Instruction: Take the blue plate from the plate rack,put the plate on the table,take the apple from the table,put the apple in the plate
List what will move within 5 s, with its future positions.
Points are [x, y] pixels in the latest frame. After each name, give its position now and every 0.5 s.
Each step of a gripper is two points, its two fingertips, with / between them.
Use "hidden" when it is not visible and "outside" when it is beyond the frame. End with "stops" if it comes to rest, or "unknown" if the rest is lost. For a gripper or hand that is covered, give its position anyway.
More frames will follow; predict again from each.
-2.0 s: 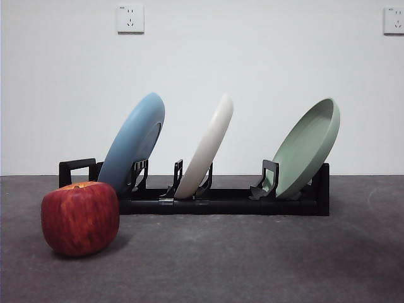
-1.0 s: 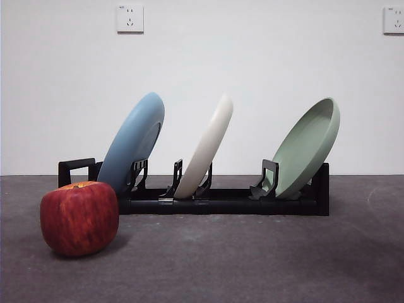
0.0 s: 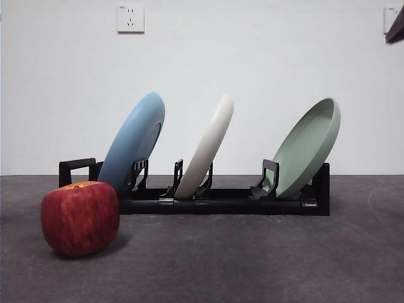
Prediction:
blue plate: [132, 145] [132, 145] [132, 145] [133, 137] [132, 67] [155, 16] [211, 103] [229, 225] [230, 245] stops
left black gripper: outside [38, 56]/[62, 33] [118, 68]/[145, 50] [138, 103]/[163, 99] [152, 72]/[164, 78] outside outside [284, 248]/[319, 228] [277, 175]/[355, 150] [256, 7]/[341, 1] outside
right black gripper: [386, 42]/[403, 61] [368, 46]/[401, 62] [368, 46]/[402, 63] [369, 47]/[403, 63] [369, 47]/[402, 63] [368, 32]/[401, 49] [365, 7]/[399, 26] [366, 4]/[401, 24] [358, 4]/[391, 23] [285, 4]/[325, 38] [126, 48]/[192, 91]

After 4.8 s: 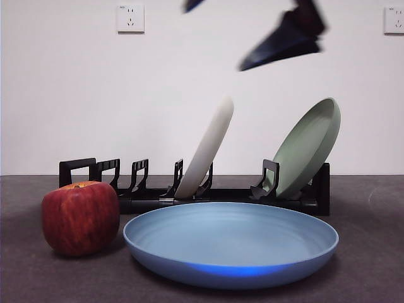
red apple: [80, 219] [80, 219] [80, 219] [118, 67] [239, 80] [235, 190] [235, 203] [235, 213] stops
right black gripper: [184, 11]/[239, 69] [30, 114]/[114, 129] [27, 234]/[108, 214] [75, 75]/[142, 78] [203, 95]/[263, 85] [198, 202]/[257, 190] [194, 144]/[257, 147] [192, 99]/[257, 114] outside outside [330, 0]/[329, 96]

